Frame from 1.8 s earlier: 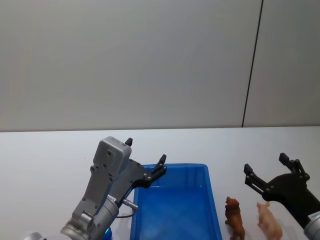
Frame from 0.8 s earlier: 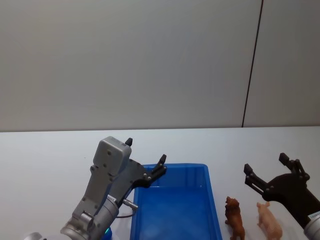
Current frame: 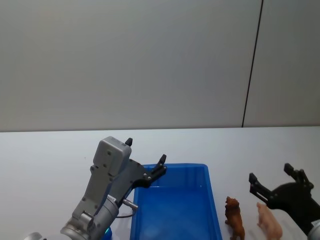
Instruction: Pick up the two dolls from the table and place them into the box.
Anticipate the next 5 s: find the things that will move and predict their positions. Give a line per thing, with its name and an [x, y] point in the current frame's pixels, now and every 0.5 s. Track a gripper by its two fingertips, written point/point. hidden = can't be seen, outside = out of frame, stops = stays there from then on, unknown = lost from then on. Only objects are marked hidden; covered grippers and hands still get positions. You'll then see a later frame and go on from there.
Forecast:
pink toy pig: [270, 222] [270, 222] [270, 222] [271, 220] [271, 217] [264, 195] [235, 172] [192, 198] [156, 228] stops
robot's right gripper: [251, 177]/[284, 167] [264, 196]/[297, 188] [264, 215]/[296, 205] [263, 224]/[286, 216] [267, 225]/[278, 220] [261, 203]/[273, 198] [233, 178]/[245, 171] [192, 177]/[207, 167] [179, 182]/[206, 167] [202, 181]/[231, 168] [222, 200]/[252, 187]

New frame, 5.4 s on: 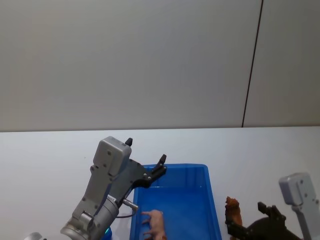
brown toy lion: [234, 219] [234, 219] [234, 219] [237, 216] [233, 205] [226, 179] [206, 173] [187, 199] [175, 215] stops
robot's left gripper: [130, 141]/[162, 157] [130, 141]/[162, 157] [130, 141]/[162, 157] [130, 141]/[162, 157] [130, 141]/[162, 157] [130, 141]/[162, 157] [130, 141]/[162, 157] [130, 141]/[162, 157] [130, 141]/[162, 157] [129, 141]/[161, 157] [109, 149]/[142, 163]
robot's right gripper: [228, 219]/[258, 206] [226, 232]/[256, 217] [227, 231]/[253, 219] [232, 228]/[244, 222] [231, 218]/[240, 214] [224, 188]/[233, 184] [202, 180]/[212, 175] [184, 193]/[205, 180] [201, 188]/[230, 175] [227, 181]/[259, 171] [236, 179]/[268, 170]

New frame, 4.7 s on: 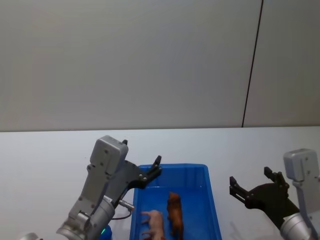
round blue toy: [101, 232] [101, 232] [101, 232] [101, 232] [101, 232] [99, 232] [101, 219] [103, 204] [126, 176] [153, 172] [158, 209]
robot's left gripper: [124, 143]/[156, 158] [96, 158]/[130, 171] [83, 180]/[116, 192] [88, 196]/[119, 208] [87, 208]/[117, 219] [88, 220]/[106, 226] [90, 219]/[100, 222] [97, 197]/[104, 199] [124, 163]/[128, 166] [147, 151]/[160, 158] [149, 147]/[176, 161]
robot's right gripper: [232, 180]/[264, 170] [237, 179]/[270, 170] stops

